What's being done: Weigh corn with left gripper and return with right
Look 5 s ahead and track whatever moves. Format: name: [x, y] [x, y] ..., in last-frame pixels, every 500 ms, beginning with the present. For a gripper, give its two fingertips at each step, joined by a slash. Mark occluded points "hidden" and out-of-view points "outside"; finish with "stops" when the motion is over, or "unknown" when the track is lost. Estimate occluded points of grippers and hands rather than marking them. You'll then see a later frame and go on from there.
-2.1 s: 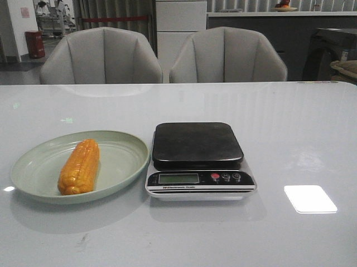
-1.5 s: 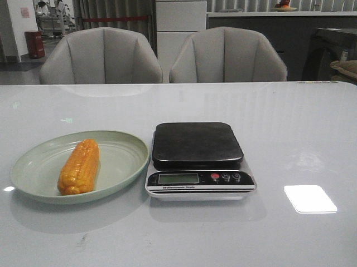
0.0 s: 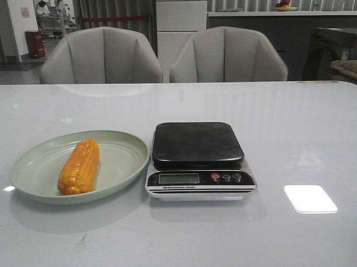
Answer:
orange corn cob: [79, 167] [79, 167] [79, 167] [83, 161] [112, 136] [174, 127] [189, 131] [192, 136] stops
robot's left gripper: outside outside [42, 112]/[84, 111] [70, 178]/[107, 181] [106, 141]/[124, 142] [177, 135]/[196, 135] [188, 154]/[225, 153] [151, 94]/[192, 90] [37, 40]/[84, 31] outside outside

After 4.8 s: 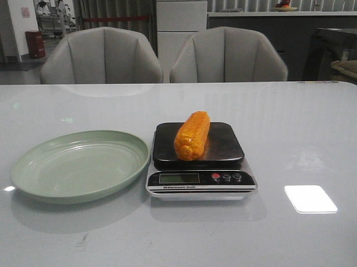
orange corn cob: [192, 136] [192, 136] [192, 136] [192, 136] [192, 136] [192, 136] [192, 136] [188, 134] [139, 96] [96, 155] [90, 166]
robot's right gripper: outside outside outside outside outside [222, 48]/[268, 60] [175, 107]/[218, 114] [173, 160]/[206, 163] [123, 117]/[154, 121] [72, 181]/[113, 184] [83, 134]/[127, 135]

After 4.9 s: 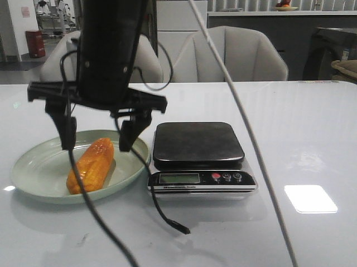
robot's right gripper: [74, 156]/[118, 159] [142, 50]/[181, 52] outside outside outside outside outside outside outside outside outside

